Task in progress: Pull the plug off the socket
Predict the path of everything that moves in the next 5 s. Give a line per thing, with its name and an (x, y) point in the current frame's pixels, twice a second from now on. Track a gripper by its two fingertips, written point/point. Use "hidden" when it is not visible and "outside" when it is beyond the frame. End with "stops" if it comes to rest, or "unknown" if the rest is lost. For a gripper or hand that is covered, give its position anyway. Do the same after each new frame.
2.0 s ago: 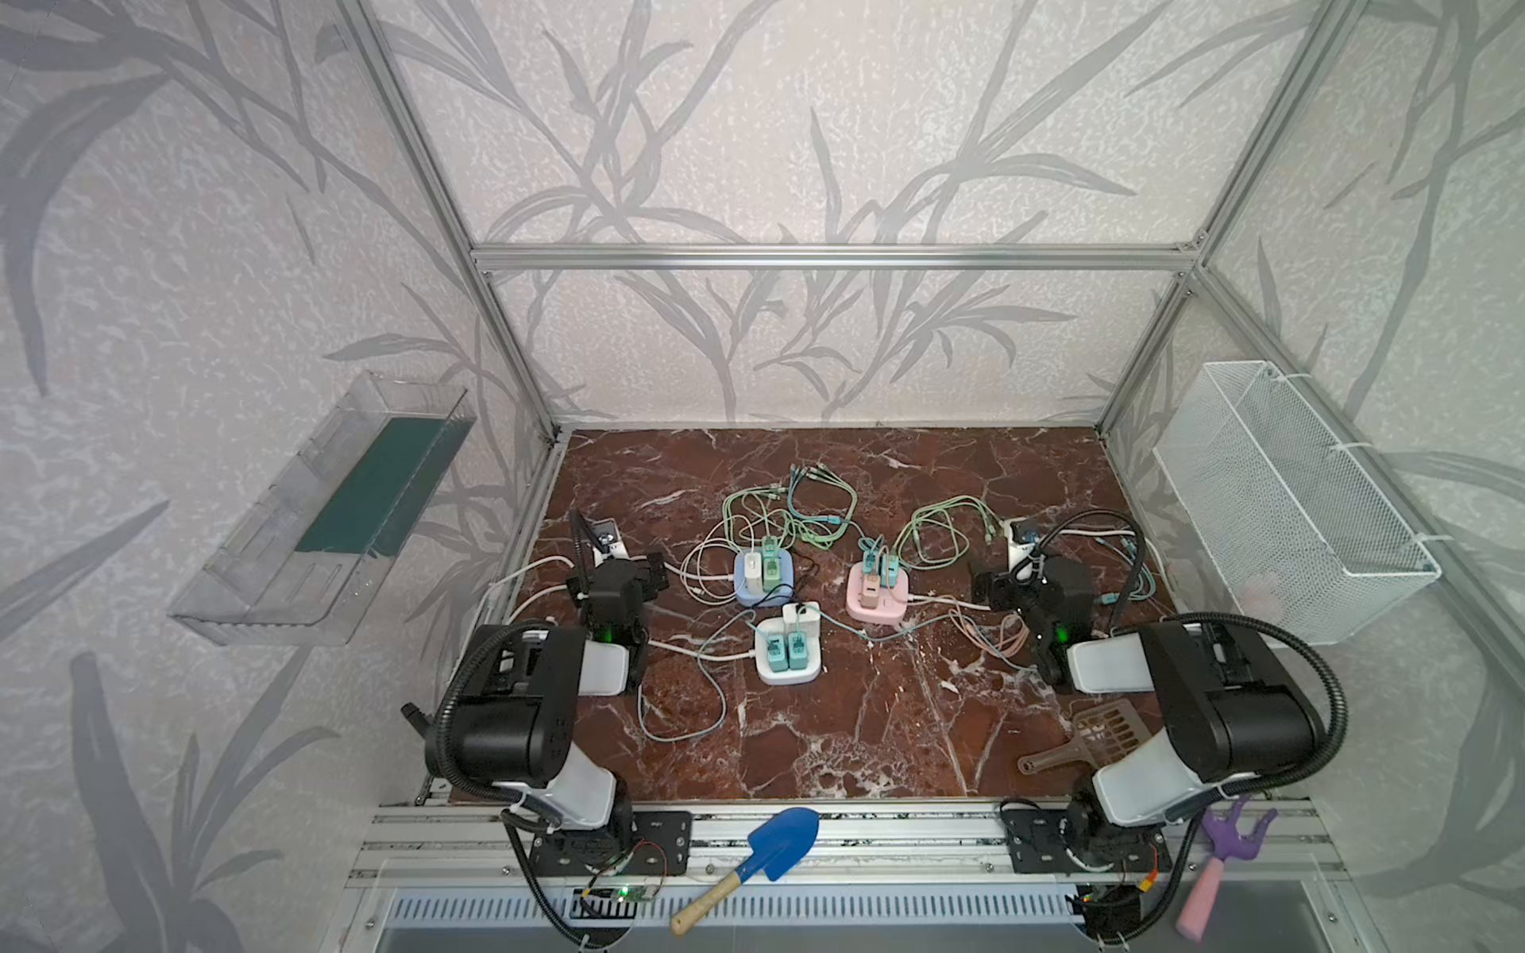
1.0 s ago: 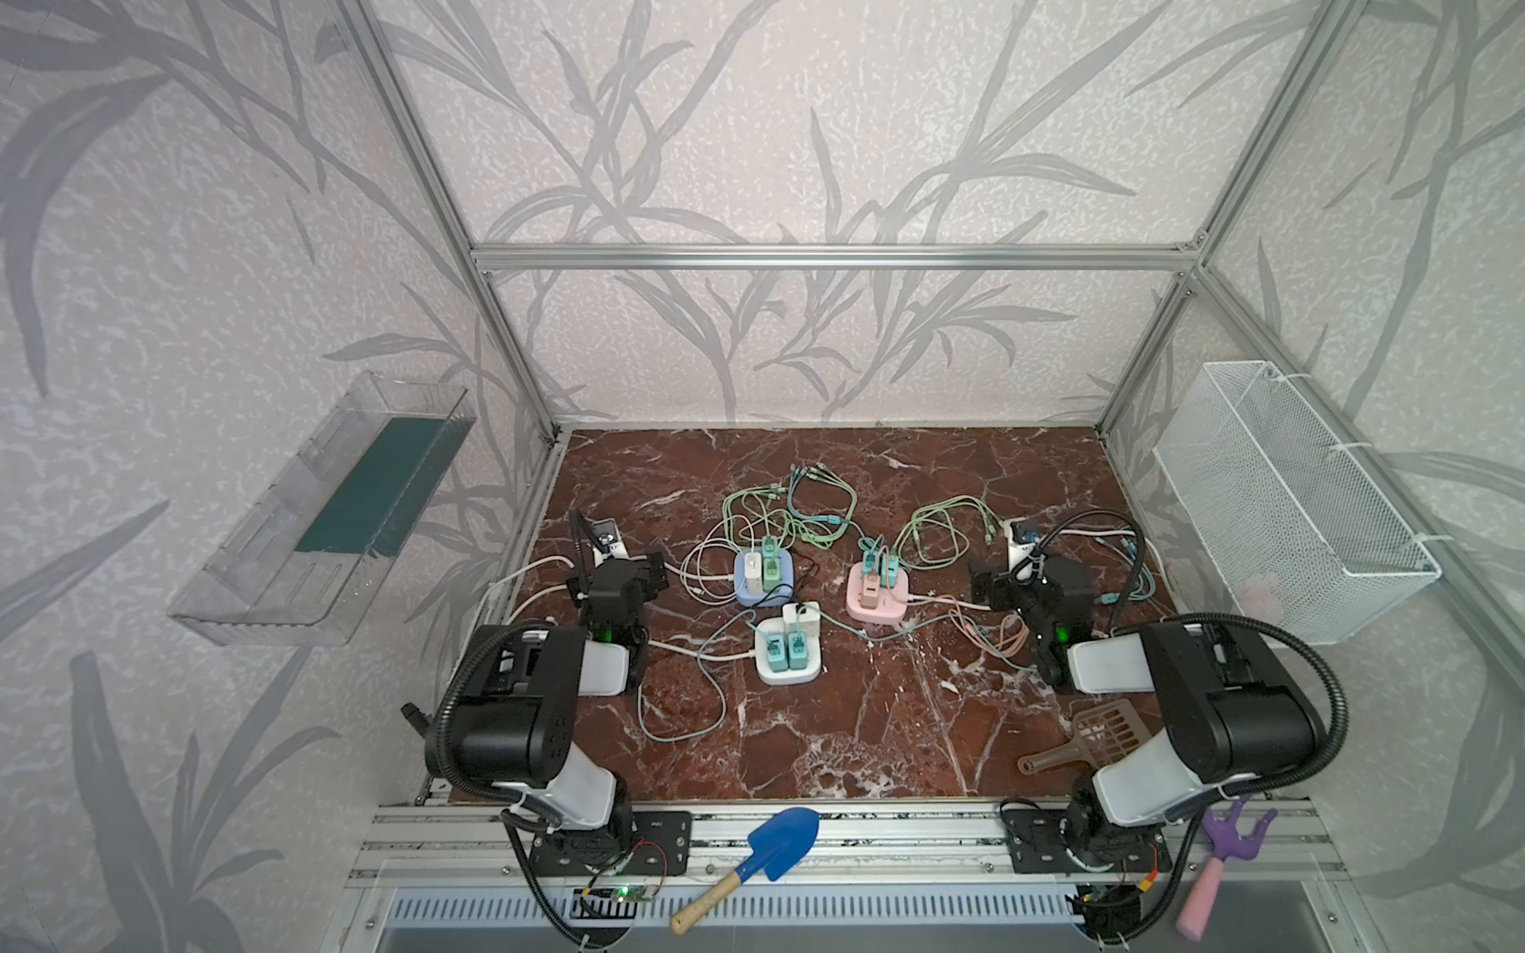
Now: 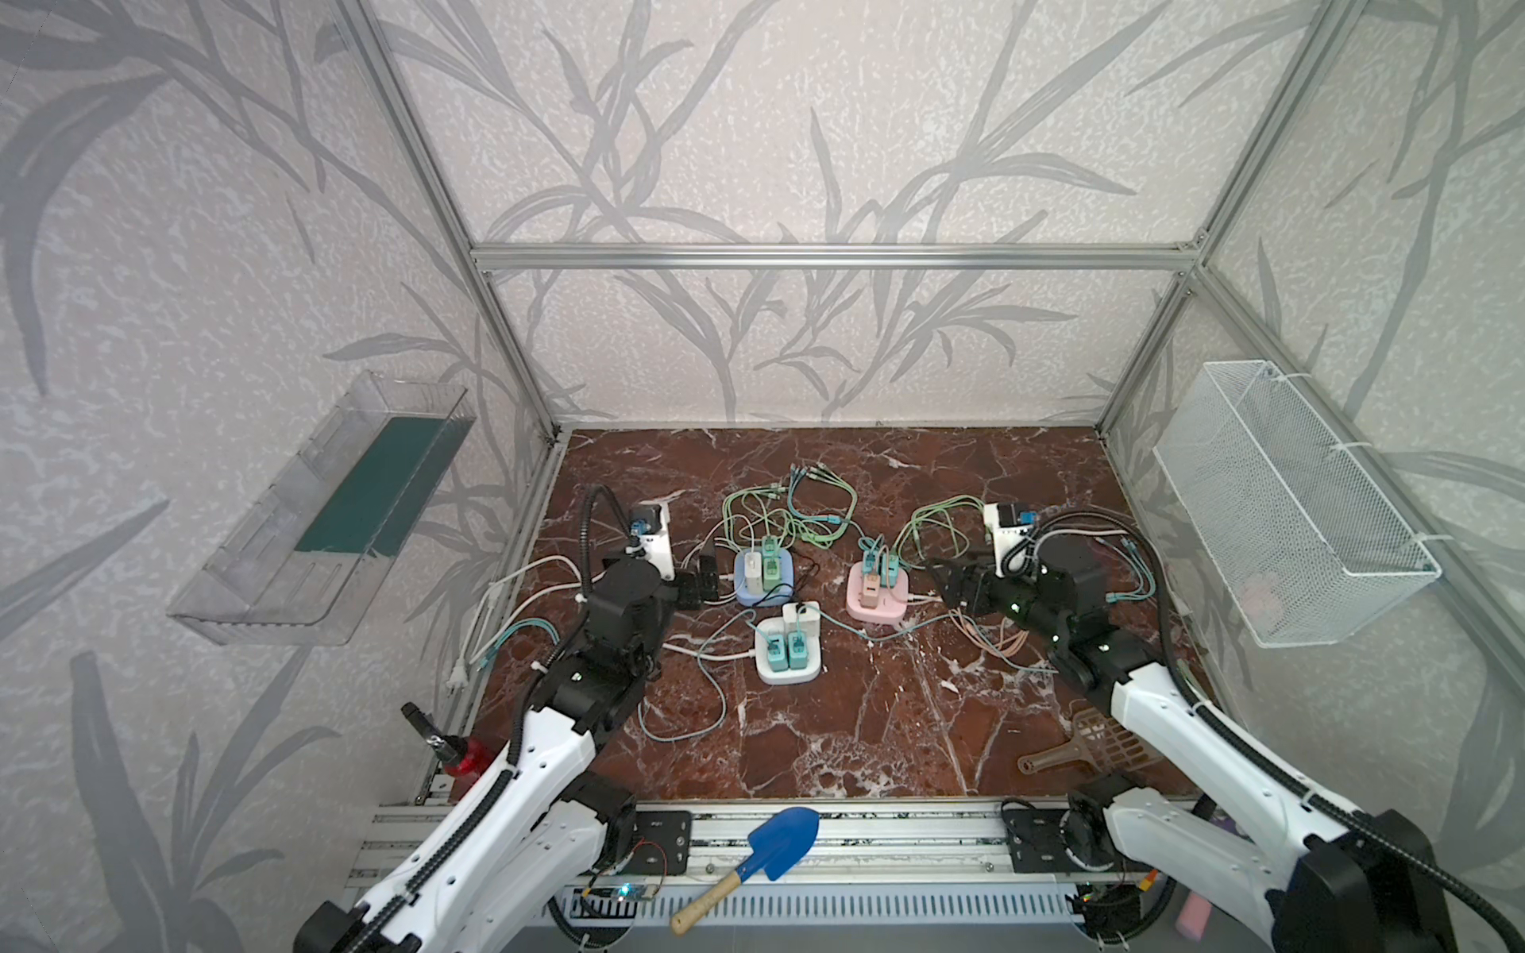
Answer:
white power strip: (789, 650) (789, 650) (789, 650) (789, 651) (793, 655) (796, 658) (796, 660) (796, 660) (798, 660) (807, 662) (817, 662)
teal plug: (798, 648) (798, 648) (798, 648) (799, 649) (802, 652) (805, 655) (805, 655) (806, 656) (810, 657) (819, 656) (829, 655)
robot's left gripper: (648, 538)/(712, 540) (711, 581)/(761, 603) (753, 620)/(791, 645) (764, 627)/(797, 649) (780, 638)/(795, 648) (787, 644)/(801, 654) (772, 645)/(801, 667) (775, 651)/(803, 680) (783, 649)/(807, 679) (796, 653)/(812, 674) (812, 652)/(828, 671)
robot's right gripper: (928, 560)/(967, 553) (877, 618)/(906, 608) (848, 651)/(874, 642) (838, 656)/(863, 650) (832, 654)/(857, 650) (832, 655)/(858, 649) (832, 661)/(857, 654) (824, 660)/(850, 652) (826, 662)/(851, 655) (829, 658)/(854, 652) (838, 649)/(861, 645)

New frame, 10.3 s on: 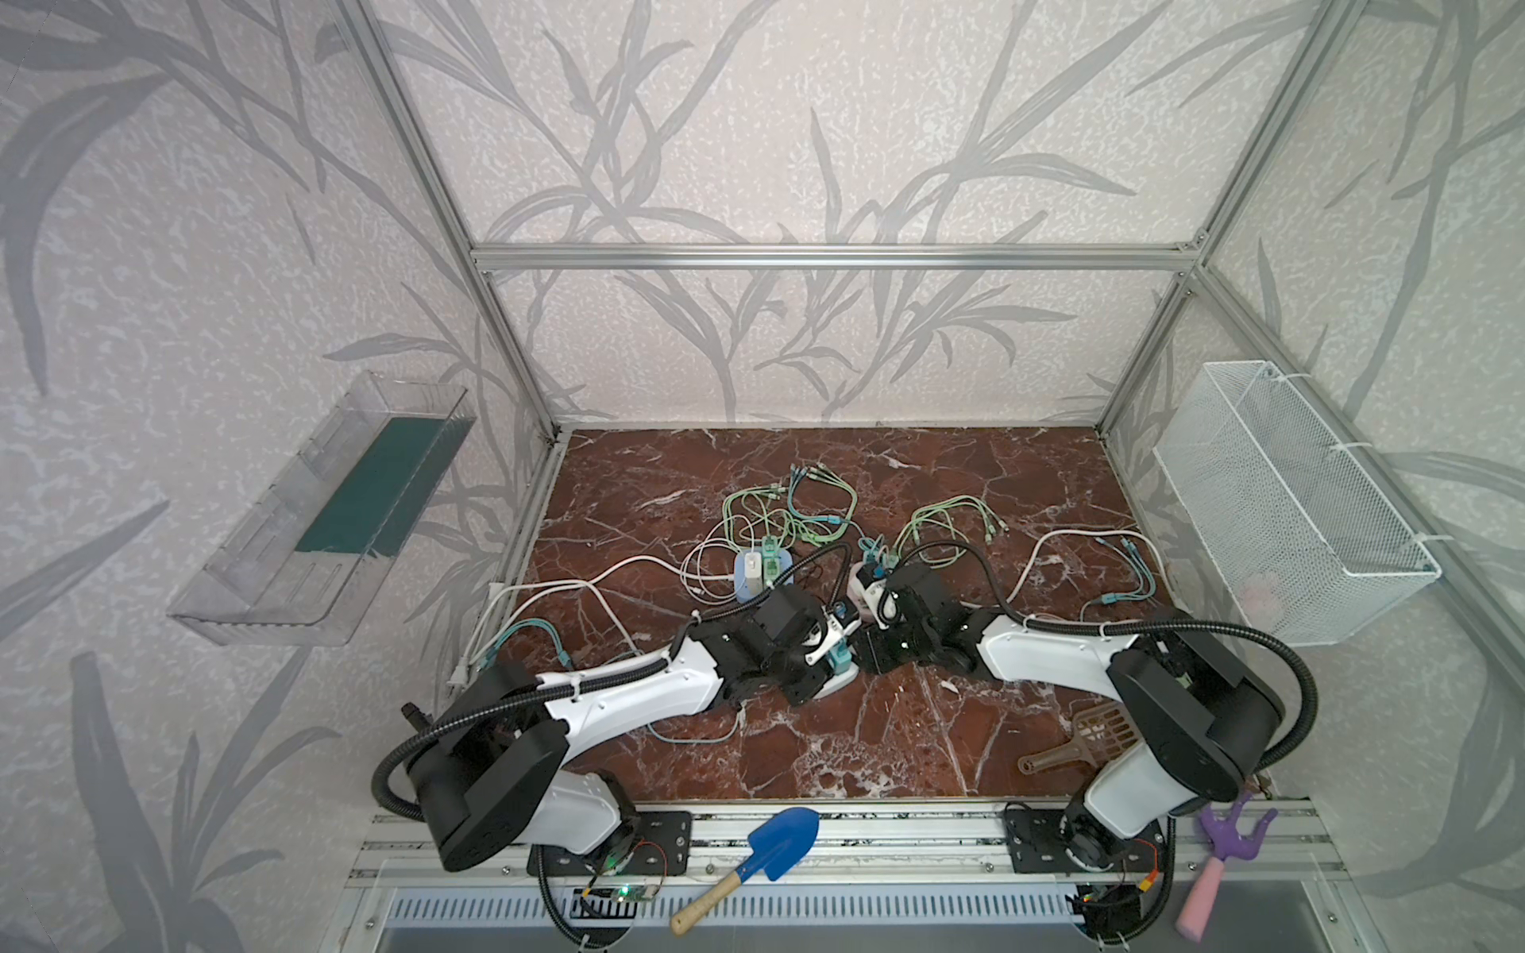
teal plug: hidden hidden hidden hidden (819, 681) (824, 701) (829, 709) (829, 713) (825, 714) stops
robot's left gripper: (817, 655)/(831, 675) (814, 651)/(828, 670) (815, 653)/(829, 672) (816, 646)/(830, 666) (811, 670)/(826, 691) (823, 690)/(838, 710) (827, 699)/(842, 719) (825, 698)/(841, 718) (819, 697)/(838, 720) (791, 694)/(822, 725) (776, 655)/(819, 687)
robot's right gripper: (845, 656)/(863, 647) (847, 654)/(866, 645) (848, 653)/(867, 644) (847, 653)/(868, 644) (850, 650)/(872, 641) (849, 650)/(872, 641) (850, 650)/(872, 642) (850, 650)/(873, 642) (851, 650)/(873, 642) (852, 651)/(875, 642) (874, 666)/(899, 656)

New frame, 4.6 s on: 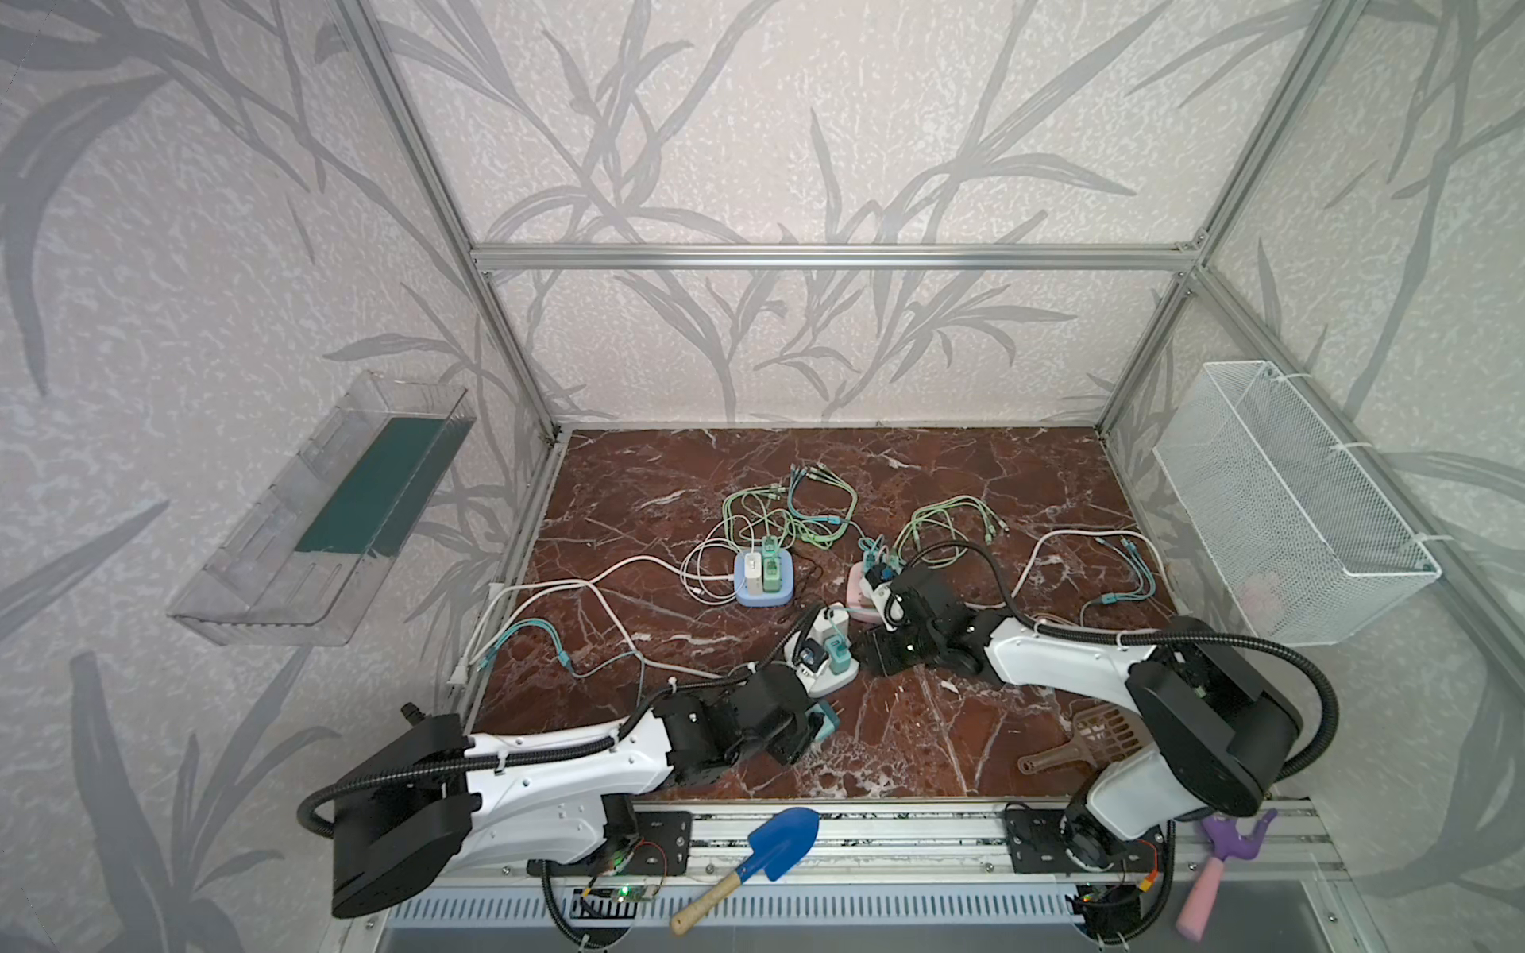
teal plug: (836, 650) (836, 650) (836, 650) (838, 652) (837, 651) (834, 649) hidden hidden (839, 634) (856, 654) (873, 675)
robot's left gripper: (789, 688)/(821, 719) (770, 650)/(814, 680) (764, 636)/(808, 659) (767, 634)/(811, 655) (765, 638)/(808, 659) (768, 644)/(811, 664) (784, 640)/(820, 656) (787, 639)/(820, 654) (785, 640)/(818, 654) (773, 647)/(807, 663) (774, 635)/(810, 652)
robot's right gripper: (854, 653)/(877, 643) (876, 664)/(900, 654) (862, 675)/(887, 659) (845, 679)/(873, 663) (828, 669)/(856, 655) (829, 661)/(843, 653) (830, 657)/(844, 649) (831, 651)/(846, 643) (830, 642)/(845, 634) (857, 662)/(872, 656) (875, 700)/(889, 696)

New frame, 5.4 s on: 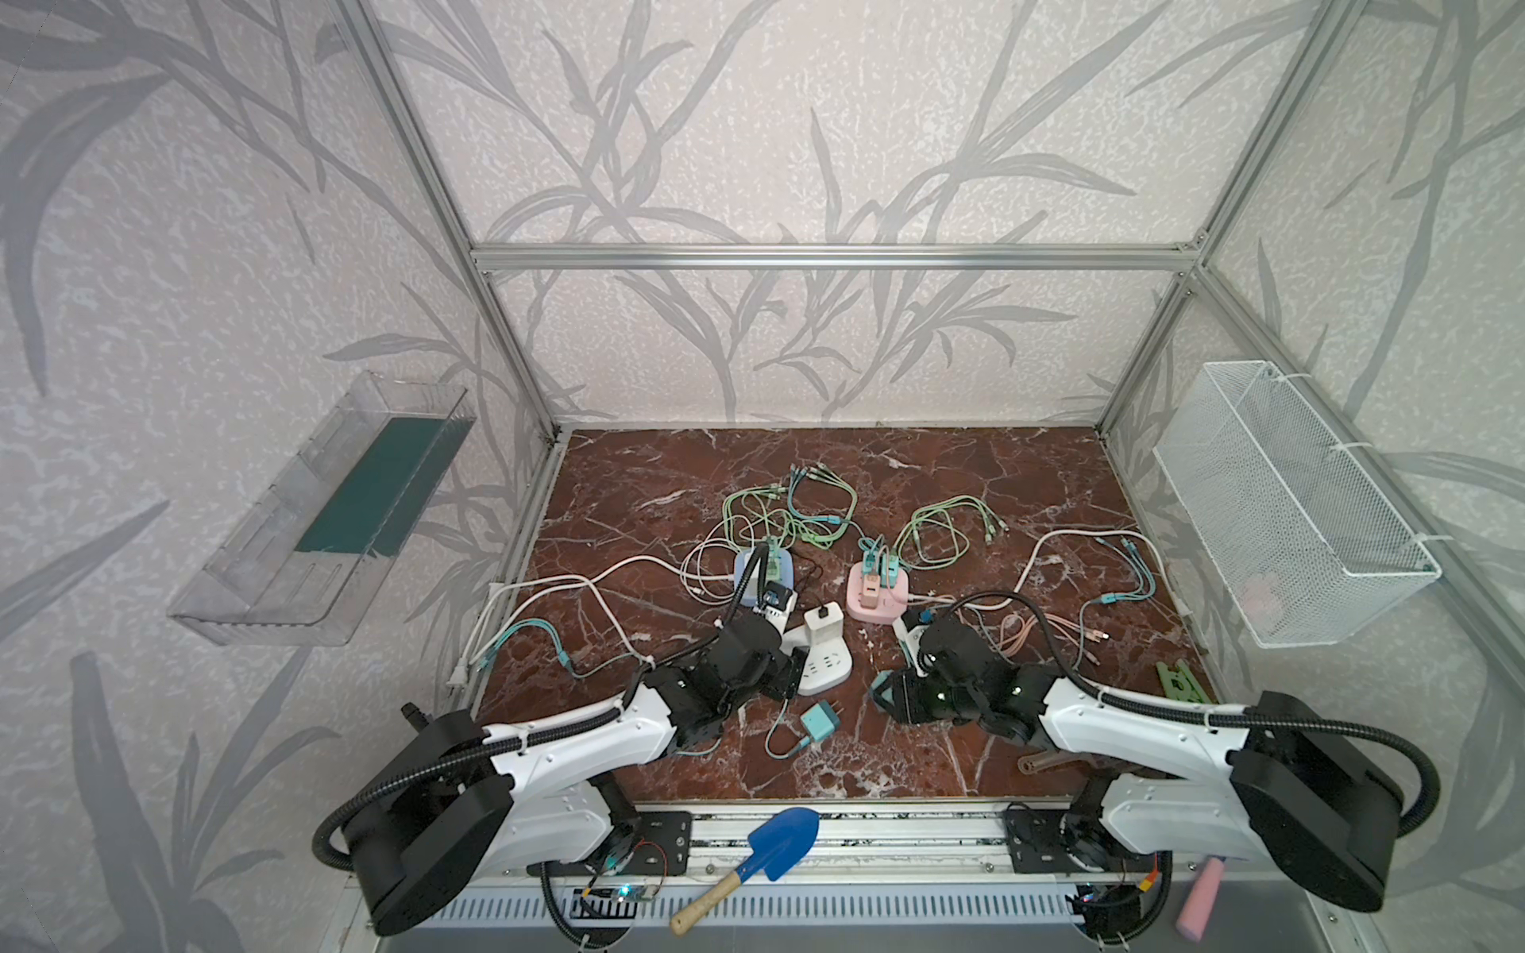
teal plug: (886, 691) (903, 689) (917, 703) stops
robot's right gripper: (875, 696)/(894, 693) (895, 697)/(927, 699) (909, 690)/(943, 695) (947, 687)/(984, 695) (917, 666)/(951, 657) (842, 647)/(879, 625) (808, 634)/(847, 614) stops

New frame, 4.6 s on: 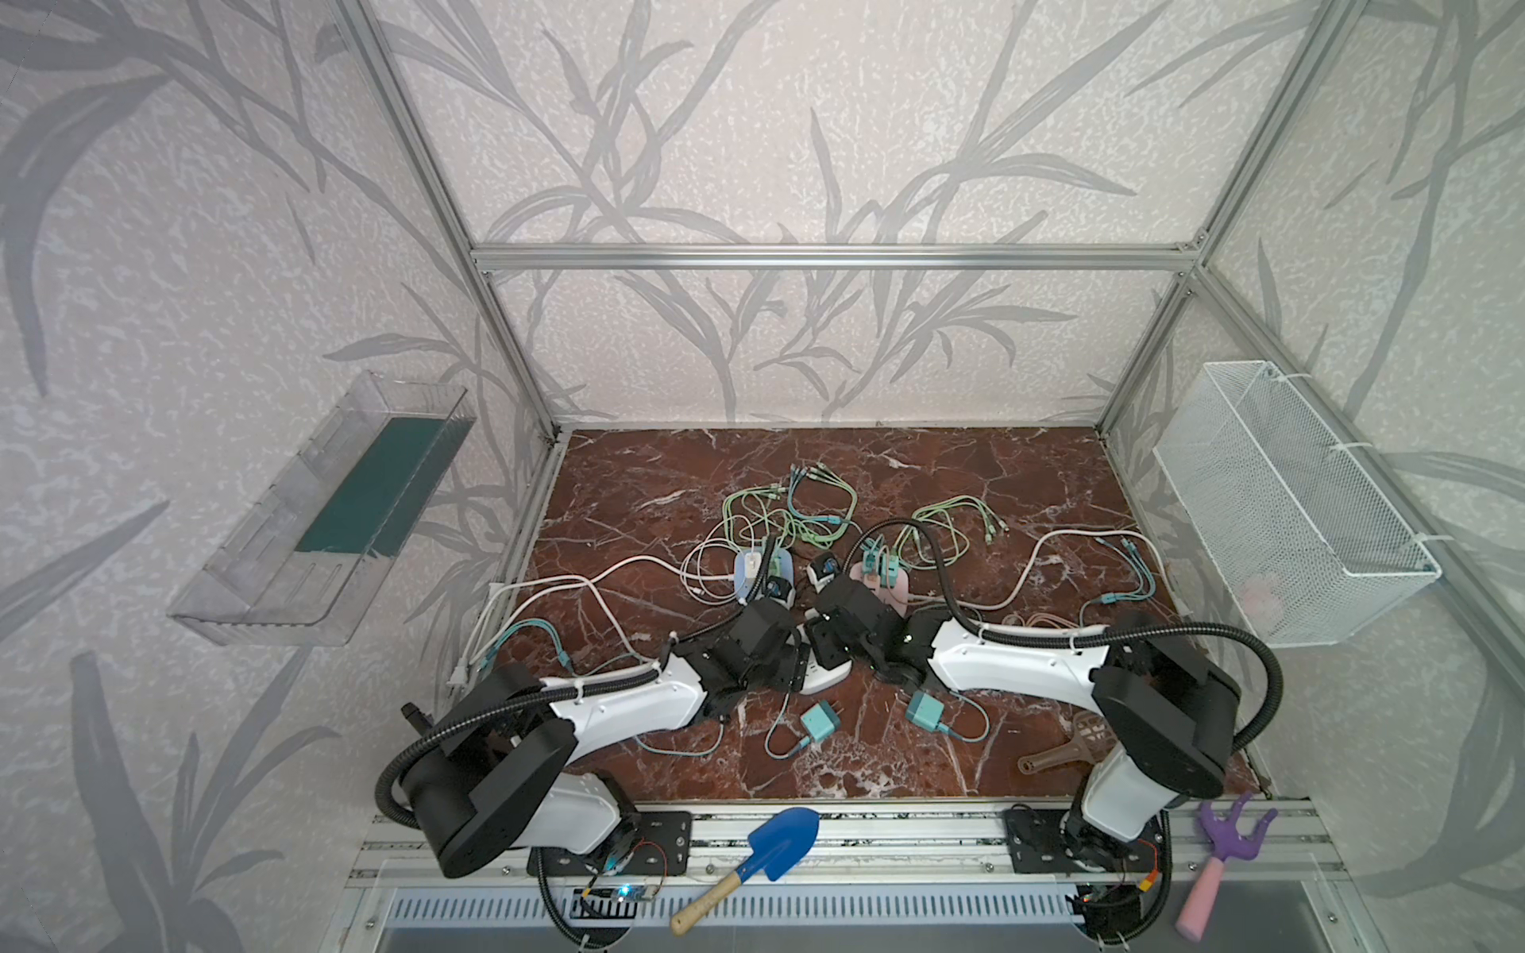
white plug: (822, 624) (824, 622) hidden hidden hidden (876, 690) stops
robot's left gripper: (762, 642)/(804, 655) (764, 642)/(805, 652) (760, 644)/(801, 653) (756, 647)/(798, 658) (756, 646)/(798, 659) (756, 646)/(798, 659) (753, 644)/(795, 657) (737, 612)/(784, 622) (708, 592)/(756, 597) (718, 570)/(761, 572) (728, 568)/(765, 569)
robot's right gripper: (806, 628)/(836, 613) (809, 625)/(840, 610) (814, 628)/(844, 611) (840, 644)/(869, 627) (867, 667)/(897, 650) (867, 685)/(897, 670) (865, 693)/(896, 680) (856, 687)/(894, 675) (847, 651)/(884, 637) (808, 604)/(839, 591) (791, 587)/(816, 580)

